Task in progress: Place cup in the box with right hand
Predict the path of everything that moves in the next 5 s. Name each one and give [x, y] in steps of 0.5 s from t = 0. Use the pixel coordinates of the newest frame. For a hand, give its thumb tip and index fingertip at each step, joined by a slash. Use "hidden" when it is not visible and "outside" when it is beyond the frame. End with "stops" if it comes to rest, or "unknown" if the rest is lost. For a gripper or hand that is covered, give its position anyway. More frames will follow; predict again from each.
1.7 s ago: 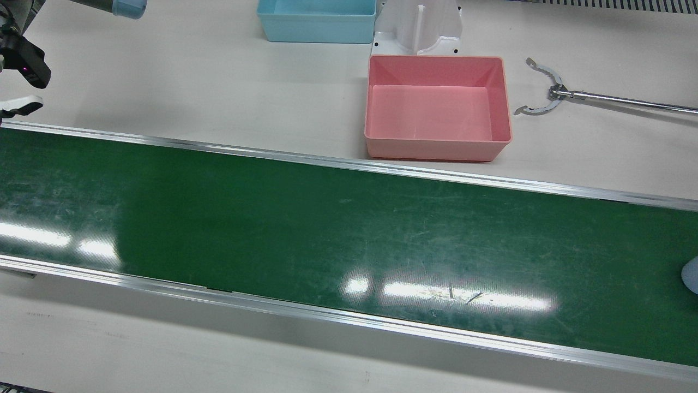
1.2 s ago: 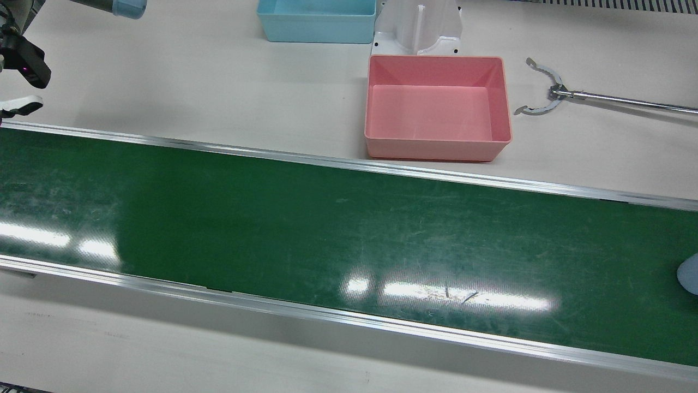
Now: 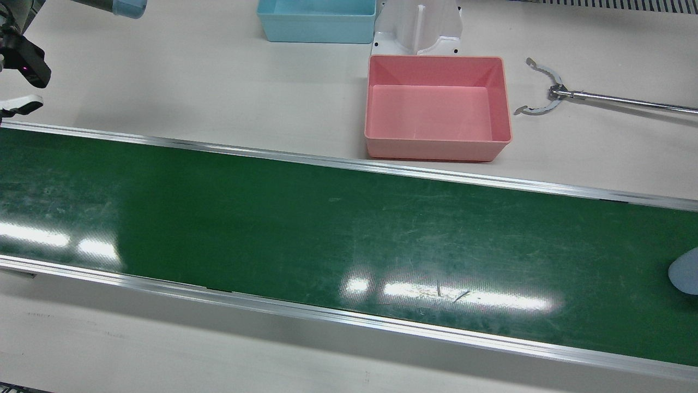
light blue plastic cup: [689, 271] [688, 269] [687, 268] [685, 267] [683, 266] [682, 265] [681, 263] [679, 262] [677, 261] [675, 260] [671, 259]

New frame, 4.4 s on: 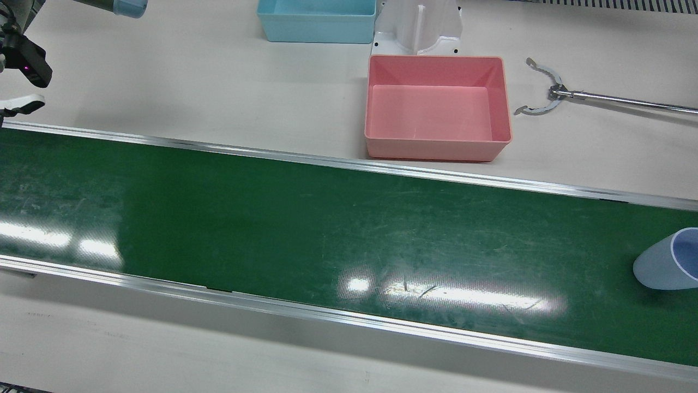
light blue plastic cup: [675, 260] [672, 259] [669, 258] [667, 257] [665, 257] [661, 256] [657, 255] [654, 255] [650, 254] [647, 254] [643, 253]

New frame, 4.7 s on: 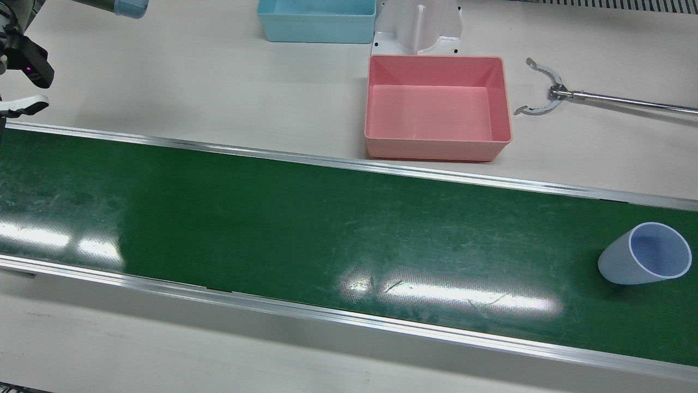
light blue plastic cup: [646, 253] [641, 253] [637, 252] [633, 252] [629, 251] [625, 251] [621, 250] [616, 250] [611, 249] [607, 249] [602, 248]

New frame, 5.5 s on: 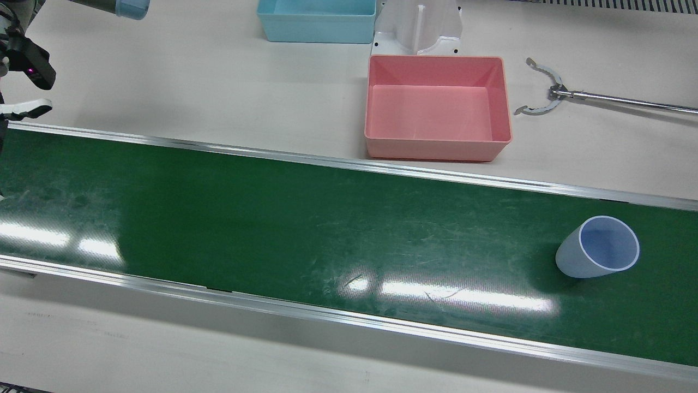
light blue plastic cup: [598, 247] [594, 247] [590, 246] [586, 246] [582, 245] [578, 244] [574, 244] [569, 243] [565, 243] [561, 242] [557, 242]
robot hand: [51, 106]/[2, 198] [52, 106]/[3, 198] [52, 106]/[3, 198] [52, 106]/[3, 198] [52, 107]/[3, 199] [53, 107]/[5, 199] [55, 107]/[7, 199] [56, 107]/[10, 199] [58, 108]/[13, 199] stops

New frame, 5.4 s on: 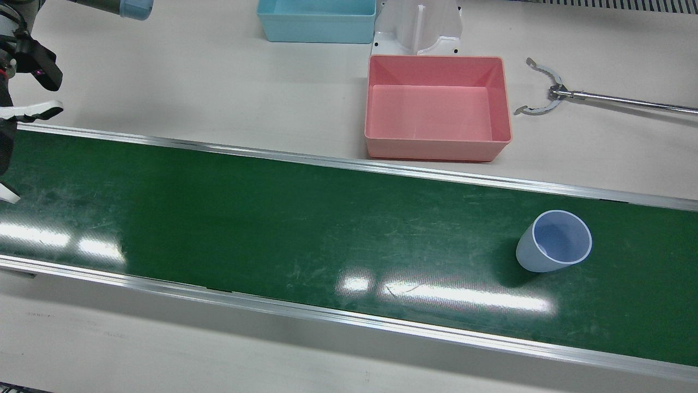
light blue plastic cup: [554, 241] [550, 241] [546, 240] [542, 240] [538, 239] [534, 238] [530, 237] [526, 237] [522, 236] [518, 236] [514, 235]

